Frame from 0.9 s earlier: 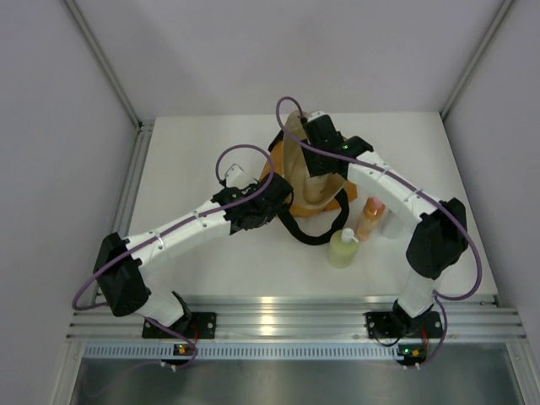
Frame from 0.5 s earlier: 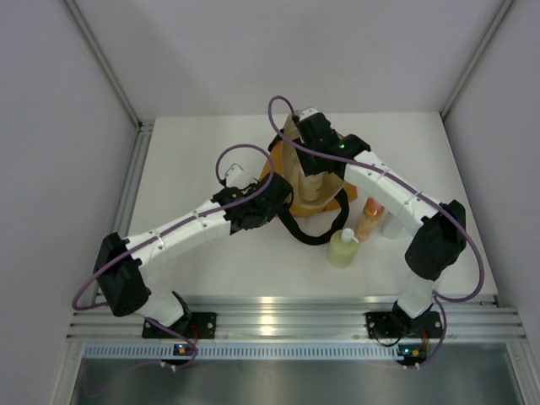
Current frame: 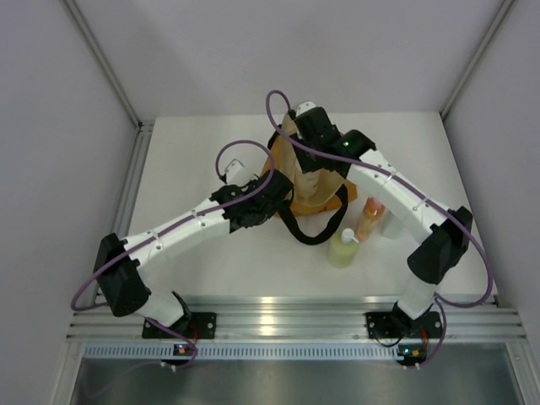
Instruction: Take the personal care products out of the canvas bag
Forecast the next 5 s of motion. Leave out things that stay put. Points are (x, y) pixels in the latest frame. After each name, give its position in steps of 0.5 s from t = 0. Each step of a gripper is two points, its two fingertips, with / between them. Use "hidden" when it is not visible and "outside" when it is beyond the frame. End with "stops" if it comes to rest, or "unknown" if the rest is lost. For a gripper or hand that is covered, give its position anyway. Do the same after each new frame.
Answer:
cream plastic bottle: (308, 177) (311, 166) (320, 165) (322, 160) (307, 190) (287, 235) (292, 251) (301, 260) stops
robot's left gripper: (276, 200)/(276, 200) (266, 205)/(284, 186) (258, 191)/(282, 169) (249, 181)/(276, 162) (212, 168)/(242, 149) (194, 174)/(225, 158) (186, 190)/(218, 177) (191, 202)/(224, 194) (188, 206)/(222, 200) (192, 201)/(227, 194) (131, 195)/(166, 177)
robot's right gripper: (305, 163)/(315, 158) (312, 149)/(323, 144) (321, 147)/(333, 142) (329, 135)/(342, 130) (310, 163)/(321, 155) (282, 226)/(288, 215) (288, 244)/(295, 234) (300, 253)/(307, 244) (299, 256)/(310, 245) (296, 218)/(327, 202) (401, 190)/(441, 195)

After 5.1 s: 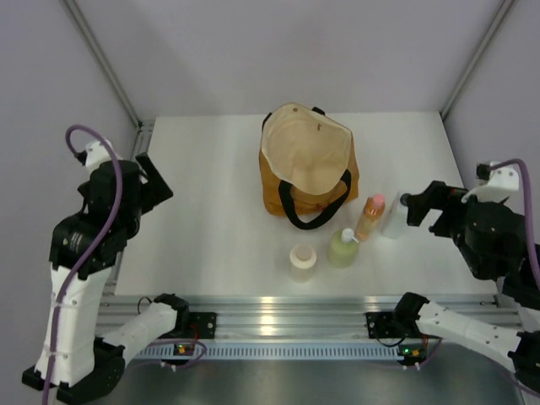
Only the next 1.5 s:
robot's left gripper: (126, 200)/(161, 181) (129, 226)/(164, 211) (126, 228)/(162, 212) (128, 224)/(164, 208)
robot's right gripper: (411, 196)/(451, 202) (443, 210)/(485, 216) (427, 208)/(471, 212) (428, 209)/(472, 215)

